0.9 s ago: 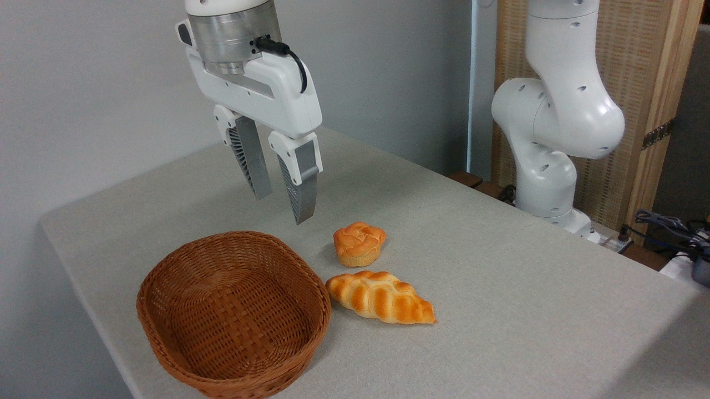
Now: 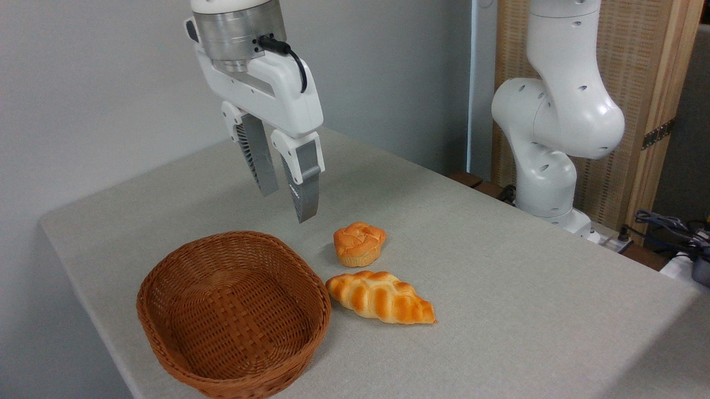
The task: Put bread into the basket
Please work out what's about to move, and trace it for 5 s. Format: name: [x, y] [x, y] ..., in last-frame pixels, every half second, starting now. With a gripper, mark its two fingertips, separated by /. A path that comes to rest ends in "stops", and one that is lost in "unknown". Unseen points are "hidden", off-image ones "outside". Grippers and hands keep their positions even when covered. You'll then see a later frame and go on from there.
long golden bread roll: [380, 298] [380, 298] [380, 298] [381, 297] [381, 295] [382, 294] [383, 295] [390, 266] [351, 246] [284, 246] [223, 262]
white gripper with grey fingers: [307, 218]/[271, 193] [357, 226]/[336, 193] [375, 270]/[387, 231] [377, 287]/[391, 246] [379, 303]/[395, 261] [380, 319]/[398, 276] [382, 312]/[395, 284] [393, 277]/[404, 257] [358, 255]/[364, 237] [297, 252]/[301, 235] [241, 268]/[247, 250]

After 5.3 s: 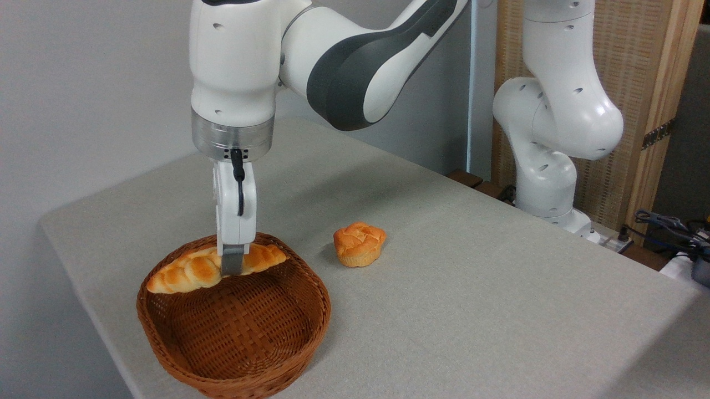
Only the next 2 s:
long golden bread roll: [214, 268] [234, 326] [238, 329] stops
white gripper with grey fingers: [231, 275]/[237, 257] [233, 282]/[241, 244] [254, 264]/[244, 226] [288, 233]/[251, 205] [297, 222]/[259, 198]

